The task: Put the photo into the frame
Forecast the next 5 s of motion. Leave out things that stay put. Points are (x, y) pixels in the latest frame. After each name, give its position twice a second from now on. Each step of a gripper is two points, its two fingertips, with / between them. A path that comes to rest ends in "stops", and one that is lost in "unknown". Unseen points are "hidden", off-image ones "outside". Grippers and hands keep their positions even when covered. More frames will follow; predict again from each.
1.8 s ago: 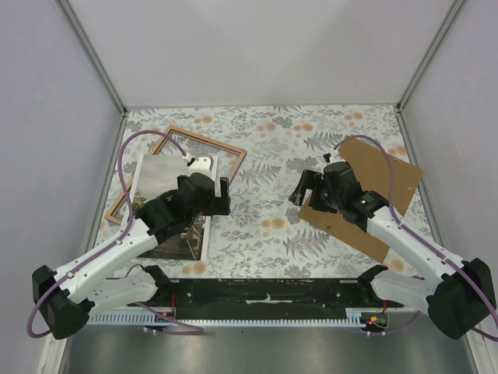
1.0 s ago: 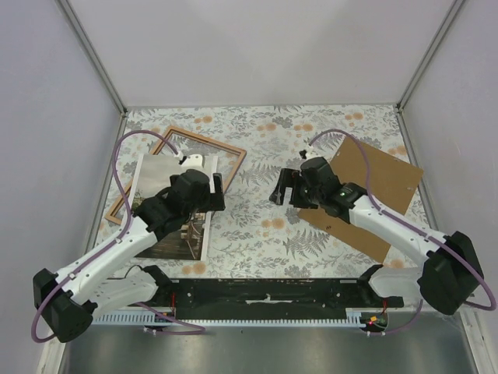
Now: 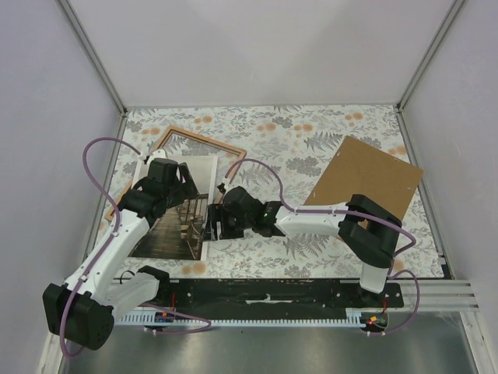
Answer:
boardwalk photo print: (172, 205) (172, 205) (172, 205) (173, 205) (180, 202) (230, 192) (289, 185) (320, 192) (322, 195) stops
robot's left gripper: (169, 199)/(193, 189) (168, 200)/(193, 190) (169, 200)/(194, 190) (169, 200)/(193, 189) (169, 199)/(194, 189) (173, 196)/(197, 186) (182, 198)/(204, 189) (190, 198)/(211, 189) (189, 195)/(209, 183) (184, 193)/(201, 179) (192, 201)/(205, 187)
robot's right gripper: (203, 237)/(220, 236) (199, 245)/(213, 245) (198, 247)/(210, 248) (199, 249)/(203, 249) (211, 242)/(211, 242) (260, 242)/(260, 242) (317, 231)/(317, 231) (340, 240)/(340, 240) (337, 222)/(357, 235) (313, 203)/(333, 214) (307, 192)/(327, 201)

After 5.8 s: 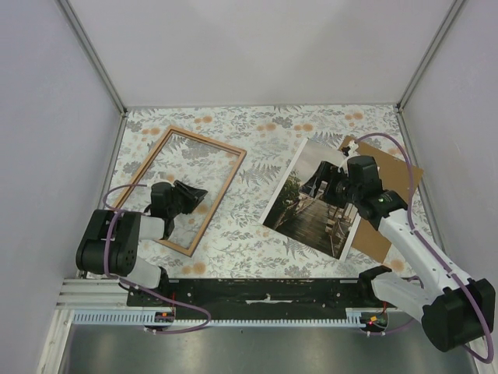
clear glazing sheet: (178, 186) (178, 186) (178, 185) (178, 185) (178, 185) (178, 185) (178, 184) (178, 183) (178, 183) (179, 182) (215, 162)
robot's left gripper: (203, 196)/(206, 191) (201, 170)/(201, 170) (190, 166)/(190, 166) (185, 176)/(185, 176) (183, 181)/(183, 181) (183, 187)/(183, 187) (188, 197)/(188, 197) (191, 197)/(191, 197) (195, 198)/(195, 198) (196, 200)/(196, 199) (186, 197)/(195, 188)
robot's right gripper: (300, 189)/(318, 196) (292, 190)/(310, 197) (263, 178)/(279, 190) (243, 180)/(254, 196) (232, 165)/(239, 179) (231, 162)/(233, 166) (230, 159)/(231, 162) (227, 155)/(228, 156) (228, 158)/(229, 160) (226, 157)/(226, 157) (258, 137)/(258, 137)

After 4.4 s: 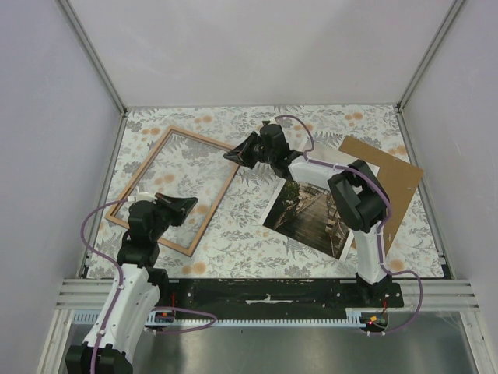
wooden picture frame: (178, 186) (178, 186) (178, 186) (179, 186) (183, 183) (187, 180) (212, 183) (233, 191) (244, 193) stops
clear glazing sheet: (177, 182) (197, 172) (292, 122) (347, 131) (354, 132) (361, 133) (370, 133) (377, 136) (378, 137) (342, 148) (282, 168)
robot's left gripper: (196, 199)/(196, 199) (190, 202)/(197, 192) (204, 189)/(216, 185) (209, 194)/(224, 195) (214, 197)/(227, 199) (223, 195)/(223, 195) (255, 168)/(255, 168) (283, 184)/(283, 184) (286, 183)/(291, 182) (273, 181)/(288, 177) (185, 179)/(198, 169)
robot's right gripper: (225, 156)/(225, 156) (246, 144)/(246, 144) (316, 109)/(316, 109) (354, 127)/(354, 127) (361, 134)/(361, 134) (362, 136)/(362, 136) (372, 132)/(372, 132) (379, 136)/(379, 136) (379, 137)/(379, 137) (365, 134)/(365, 134) (307, 133)/(307, 133)

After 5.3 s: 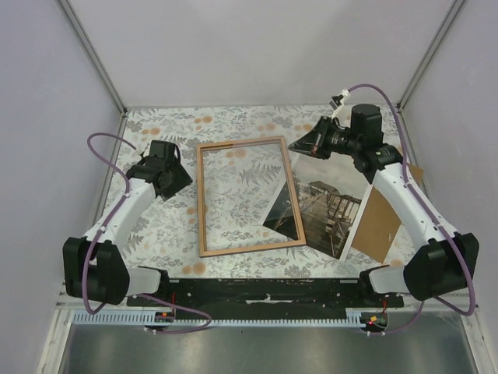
clear glazing sheet: (247, 179) (244, 186) (243, 189) (243, 191) stops
robot's left gripper: (175, 193)/(189, 183) (174, 212)/(189, 203) (176, 212)/(190, 204) stops
robot's right gripper: (290, 147)/(290, 147) (279, 153)/(279, 153) (271, 162)/(271, 162) (268, 166)/(268, 166) (269, 171)/(269, 171) (270, 173)/(270, 173) stops

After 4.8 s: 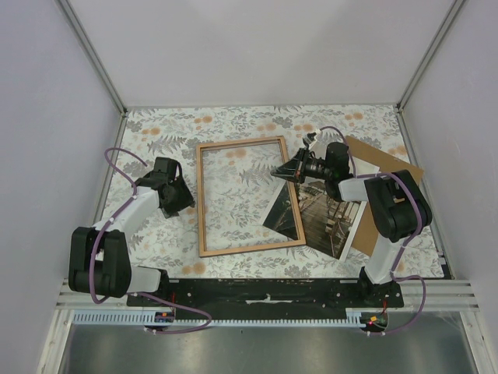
robot's left gripper: (179, 213)/(192, 206) (179, 213)/(192, 206) (179, 213)/(193, 206) (179, 216)/(193, 209) (181, 220)/(194, 213) (183, 221)/(197, 213) stops

